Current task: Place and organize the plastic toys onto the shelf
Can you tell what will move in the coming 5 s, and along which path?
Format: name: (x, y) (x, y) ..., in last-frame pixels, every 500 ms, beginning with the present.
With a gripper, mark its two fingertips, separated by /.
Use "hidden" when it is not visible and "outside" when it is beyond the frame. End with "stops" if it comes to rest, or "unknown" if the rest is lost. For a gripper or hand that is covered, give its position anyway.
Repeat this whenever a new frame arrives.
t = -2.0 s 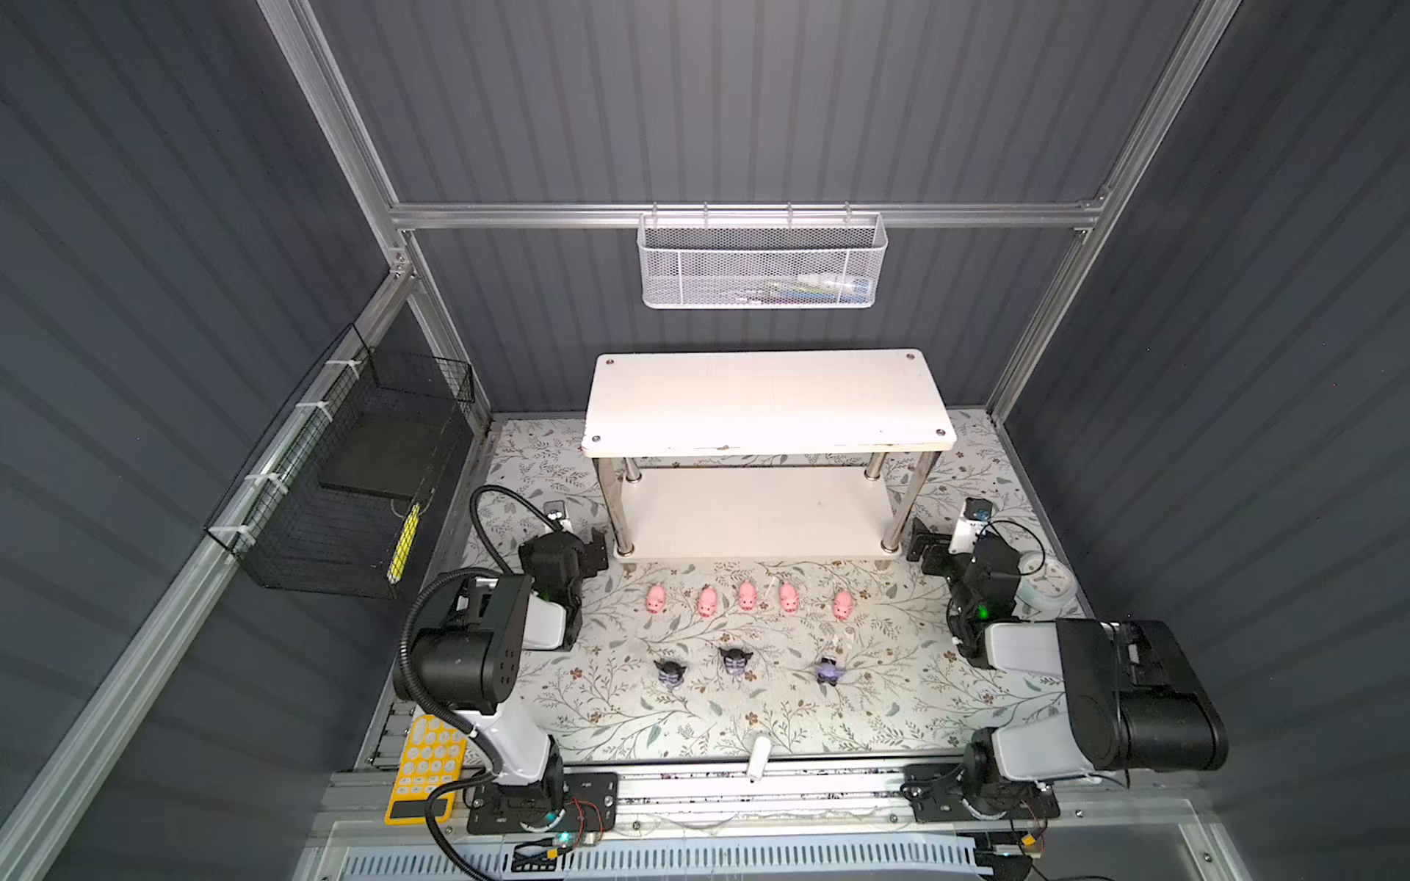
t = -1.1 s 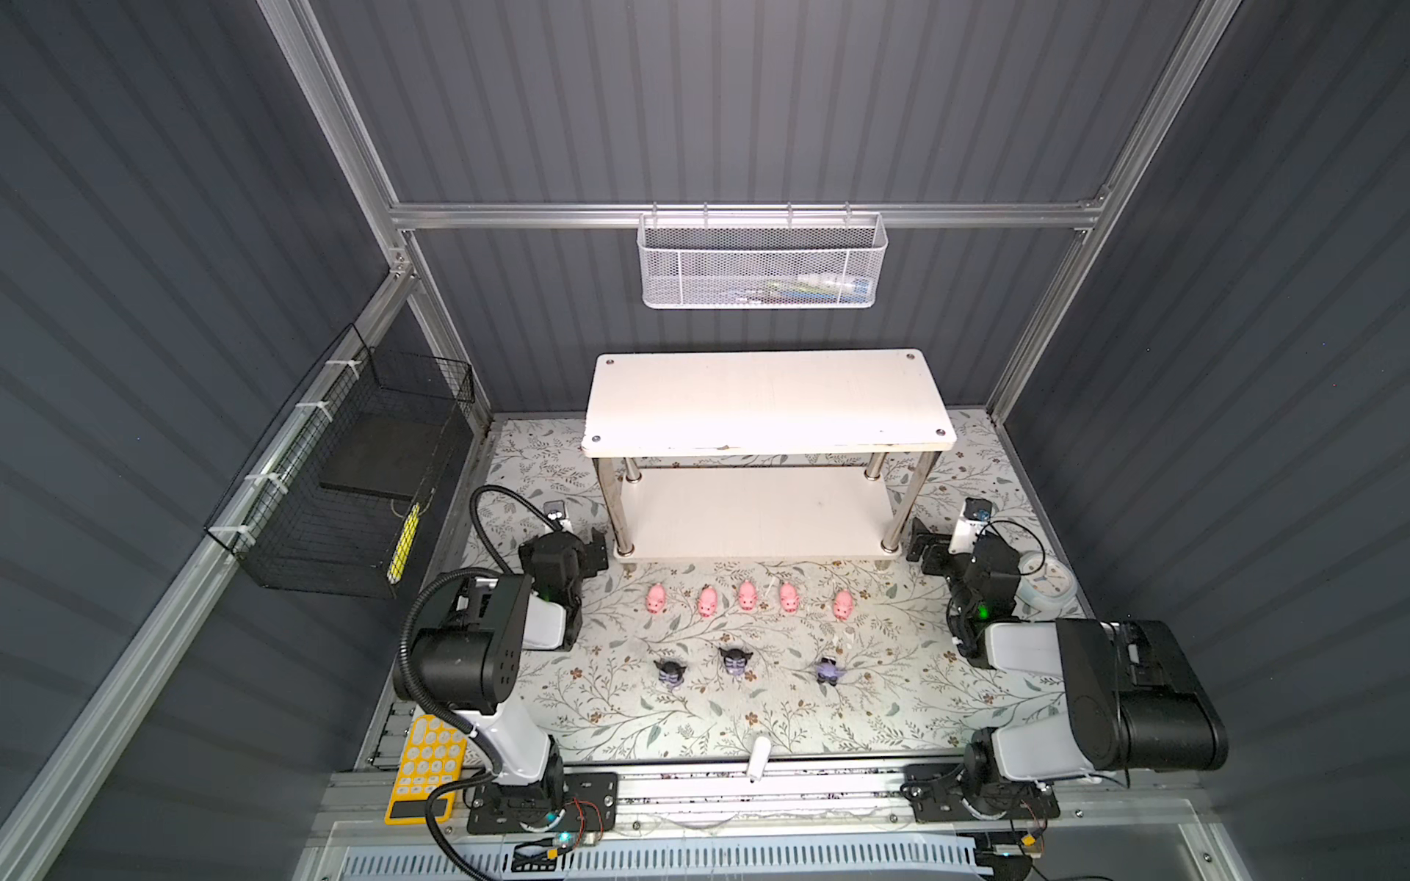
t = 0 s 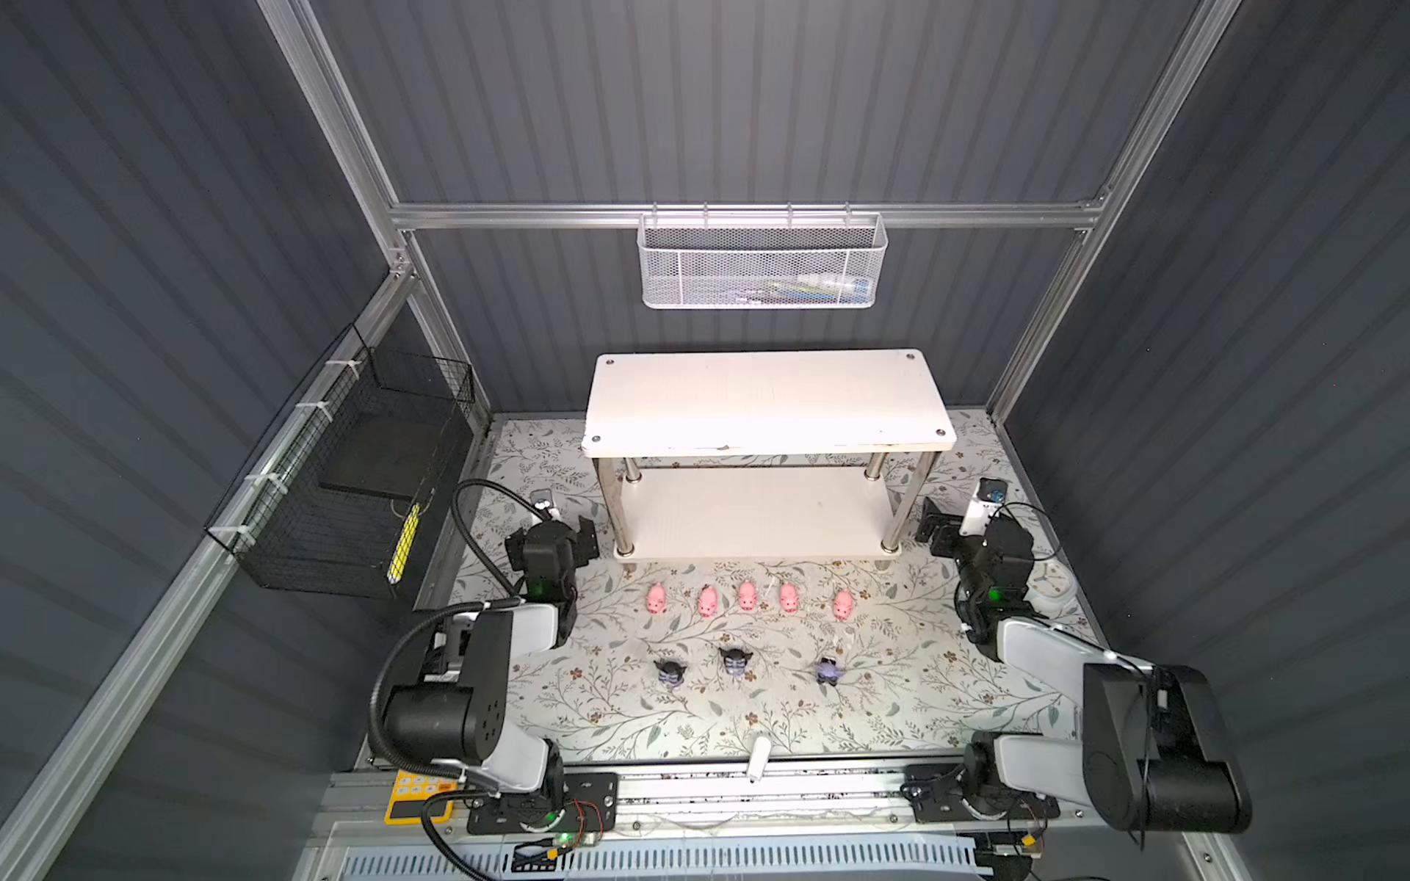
robot's left gripper: (525, 530)/(579, 520) (500, 540)/(554, 515) (520, 572)/(575, 544) (554, 594)/(608, 570) (570, 595)/(626, 576) stops
robot's right gripper: (931, 501)/(987, 507) (960, 500)/(1015, 519) (910, 545)/(961, 558) (840, 610)/(887, 609) (808, 668)/(848, 654) (802, 674)/(839, 660) (808, 675)/(838, 665) (813, 677)/(834, 670) (815, 666)/(834, 660) (829, 590)/(849, 584) (831, 560)/(850, 554)

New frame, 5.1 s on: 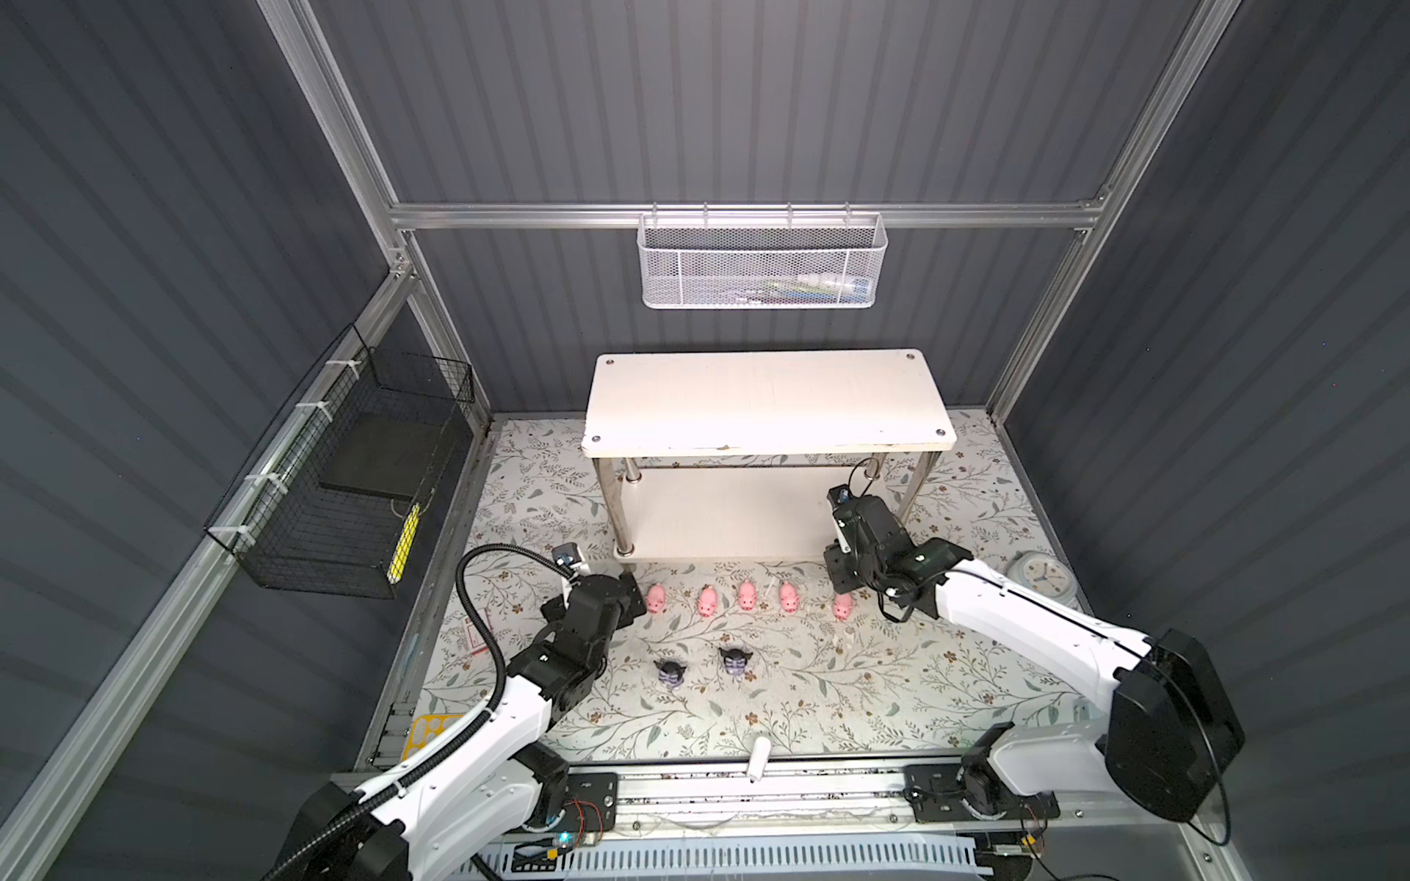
robot's right gripper: (831, 555)/(849, 549) (826, 537)/(844, 531) (833, 534)/(850, 528) (833, 533)/(852, 526) (827, 531)/(853, 522) (822, 519)/(857, 509) (825, 539)/(860, 529) (805, 587)/(841, 567) (753, 661)/(782, 630) (727, 681)/(756, 648) (717, 680)/(744, 650)

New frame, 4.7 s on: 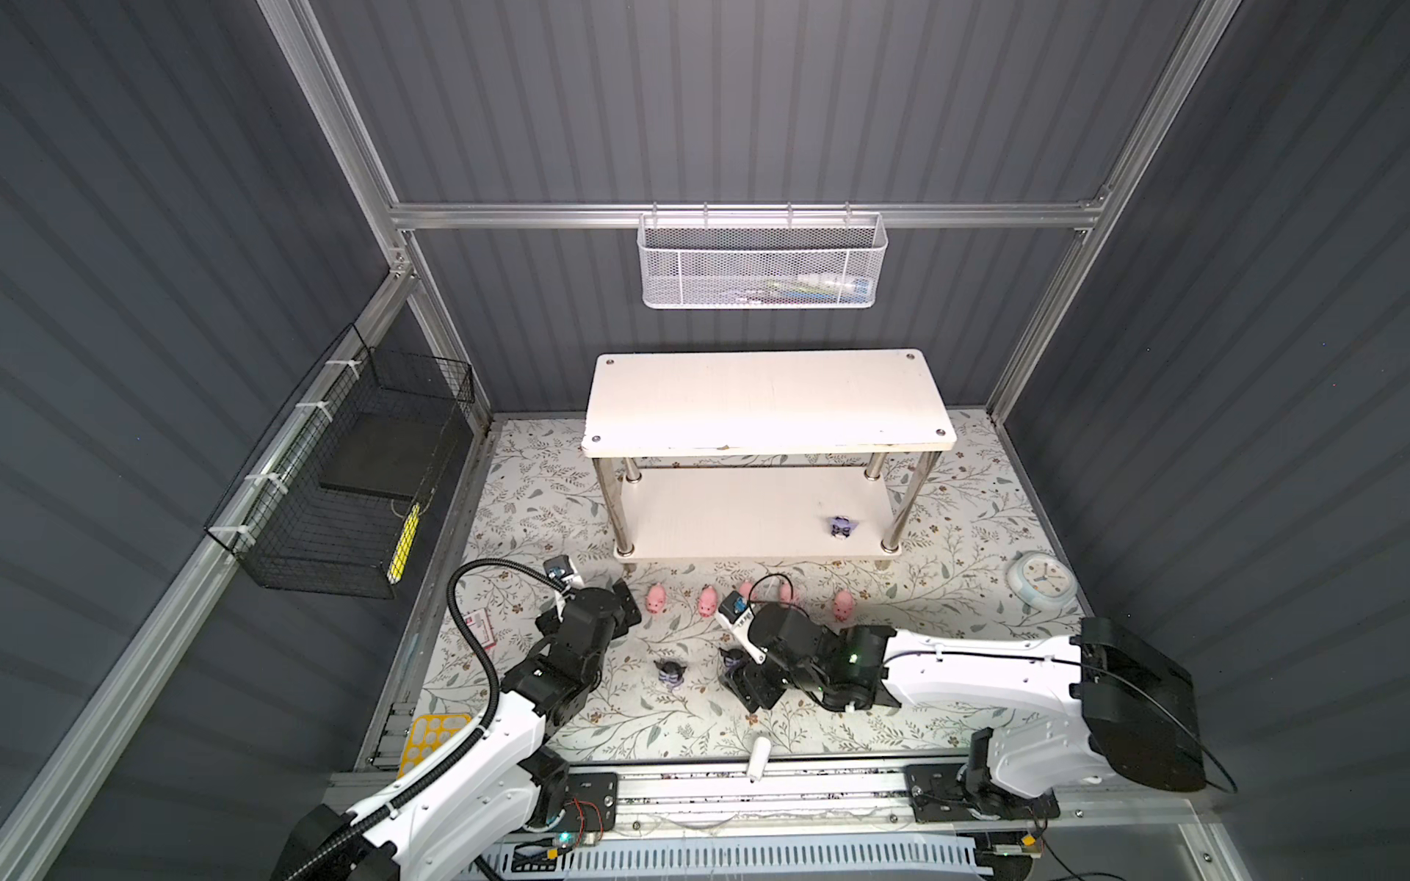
robot's right gripper: (718, 677)/(746, 645) (718, 681)/(745, 652) (717, 676)/(741, 650) (718, 670)/(738, 649) (721, 666)/(736, 650) (729, 652)/(743, 636) (766, 576)/(781, 561) (781, 542)/(795, 528) (771, 532)/(784, 518) stops

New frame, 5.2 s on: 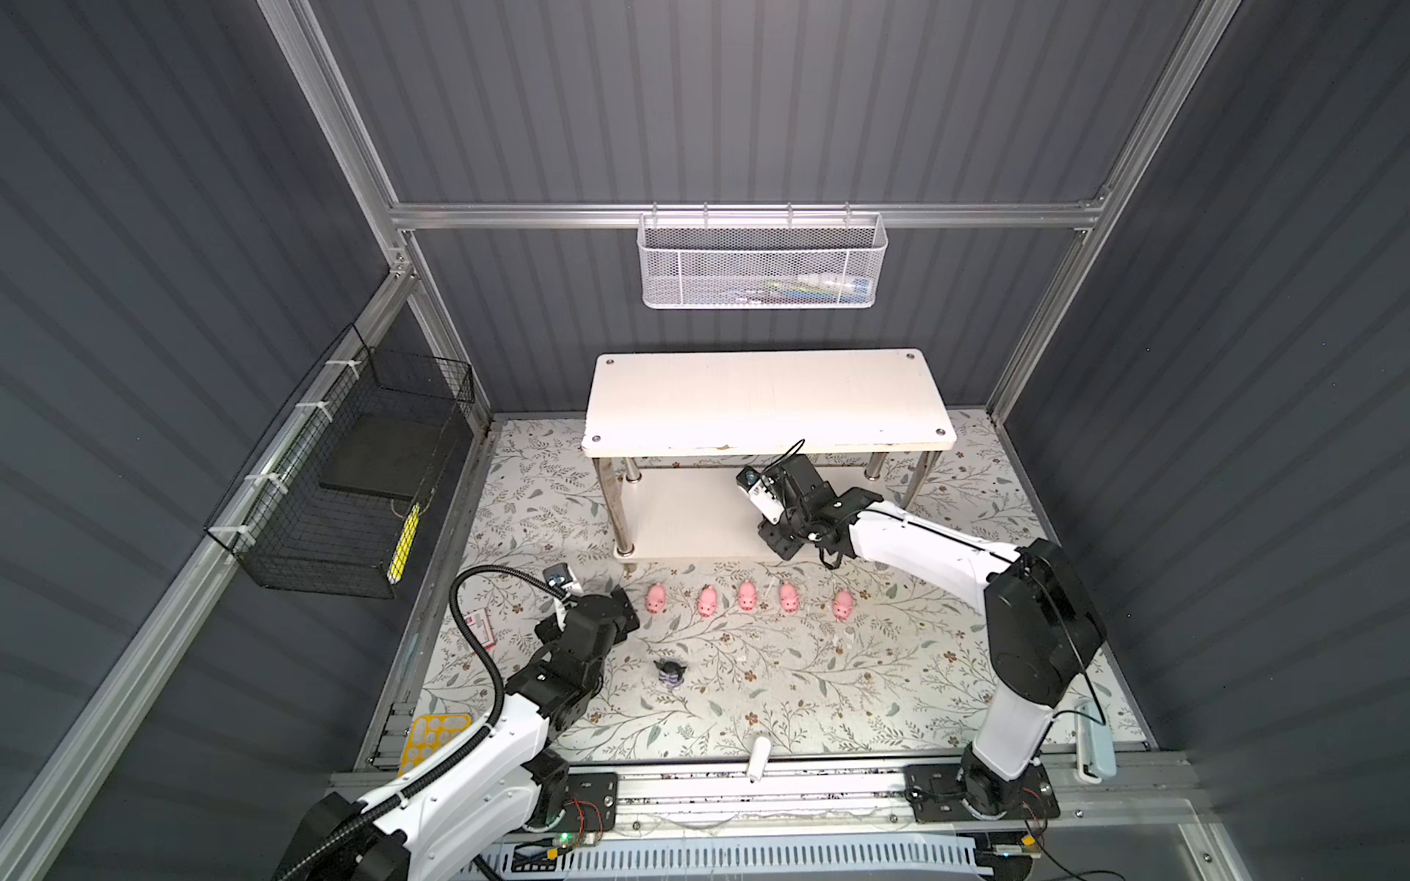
robot's left gripper: (566, 611)/(620, 589) (566, 611)/(619, 590) (566, 613)/(619, 590) (566, 613)/(619, 590) (565, 613)/(619, 590) (565, 613)/(619, 590) (575, 610)/(628, 591) (590, 615)/(643, 600) (607, 646)/(664, 643) (631, 650)/(690, 656) (636, 658)/(695, 665)
robot's right gripper: (767, 528)/(780, 514) (767, 527)/(779, 514) (766, 528)/(781, 512) (768, 526)/(784, 509) (768, 528)/(787, 508) (770, 525)/(794, 504) (783, 539)/(808, 519) (797, 555)/(824, 536) (800, 557)/(828, 538) stops

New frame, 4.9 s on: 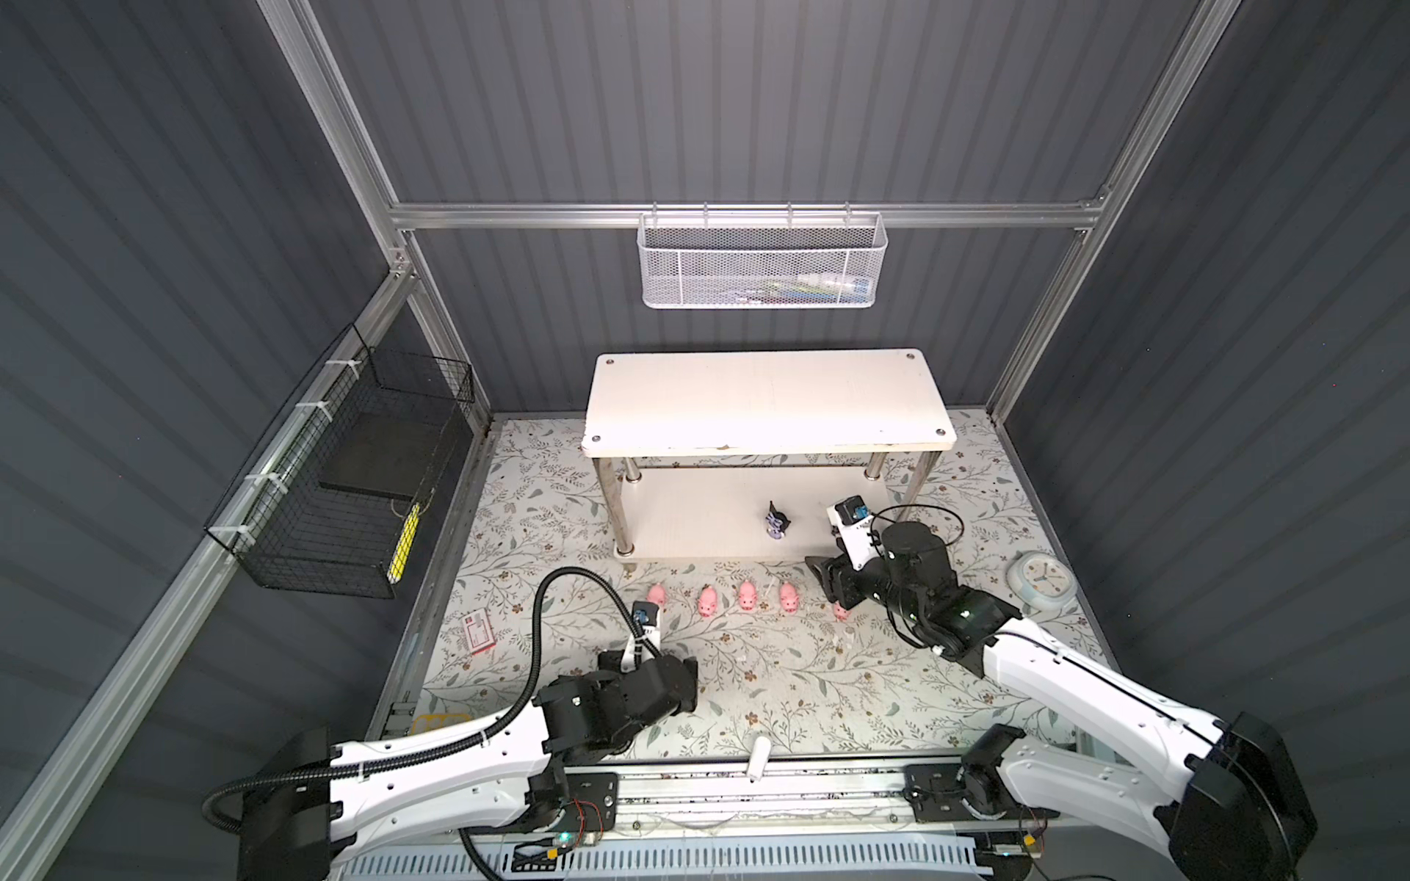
robot's left gripper: (636, 655)/(694, 663) (634, 668)/(692, 676) (642, 671)/(692, 677) (650, 672)/(689, 677) (657, 672)/(685, 676) (661, 672)/(683, 675) (658, 658)/(681, 660) (679, 618)/(702, 621) (684, 577)/(706, 579) (689, 533)/(709, 534) (694, 520)/(714, 520)

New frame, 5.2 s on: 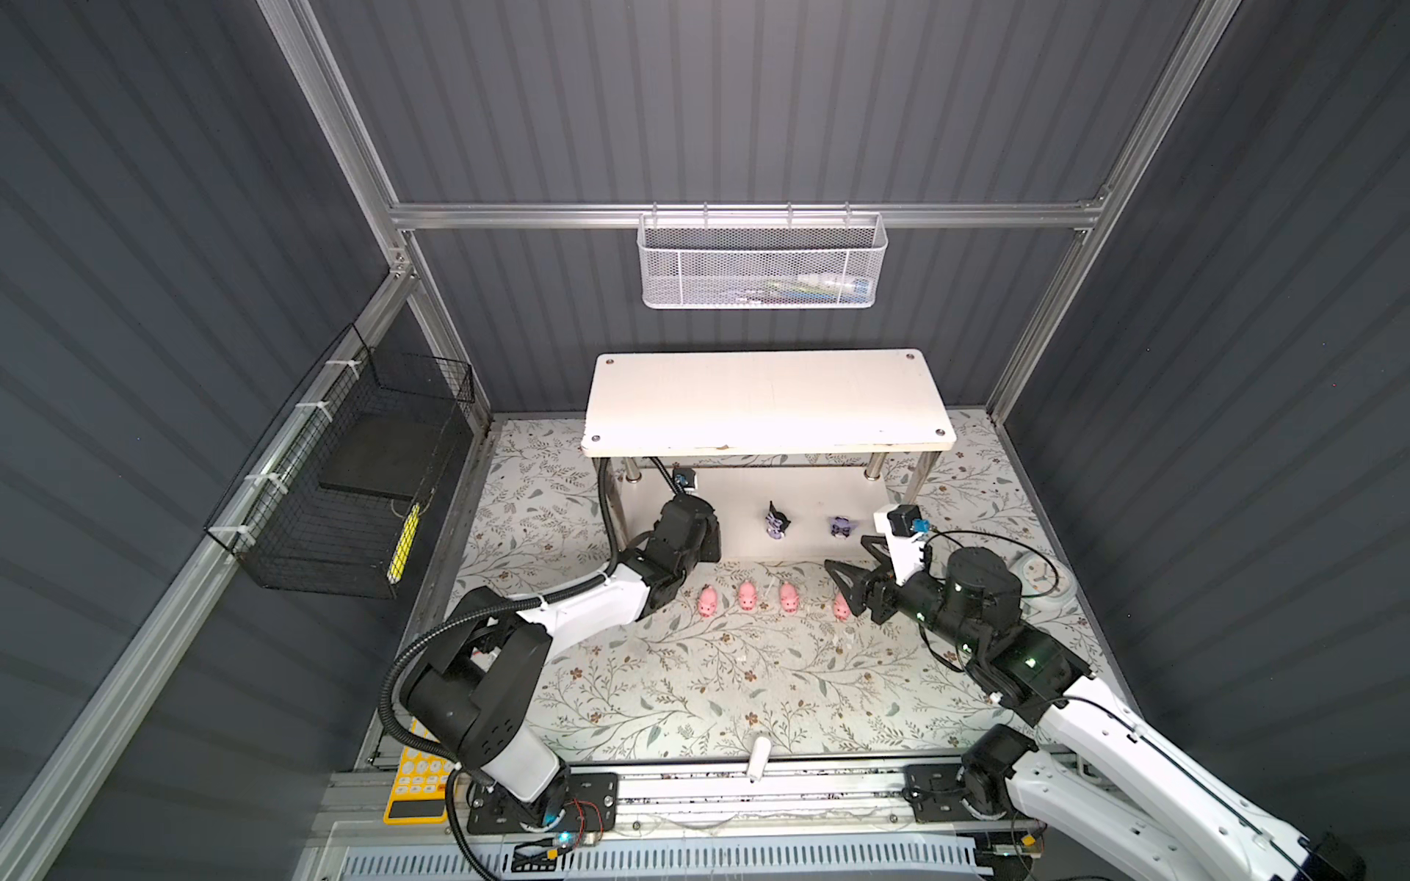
robot's left gripper: (692, 519)/(711, 519) (690, 517)/(710, 517) (691, 522)/(711, 521) (691, 524)/(710, 523) (689, 526)/(709, 524) (684, 526)/(710, 524) (677, 519)/(713, 516) (672, 526)/(710, 521) (672, 551)/(711, 545) (657, 581)/(695, 576) (627, 592)/(667, 584)
robot's right gripper: (827, 562)/(860, 539) (826, 563)/(859, 540) (824, 563)/(858, 540) (822, 564)/(856, 541) (821, 565)/(855, 542) (821, 565)/(855, 543) (820, 565)/(853, 542) (814, 566)/(848, 545) (810, 567)/(842, 547) (789, 556)/(811, 544) (789, 531)/(789, 531)

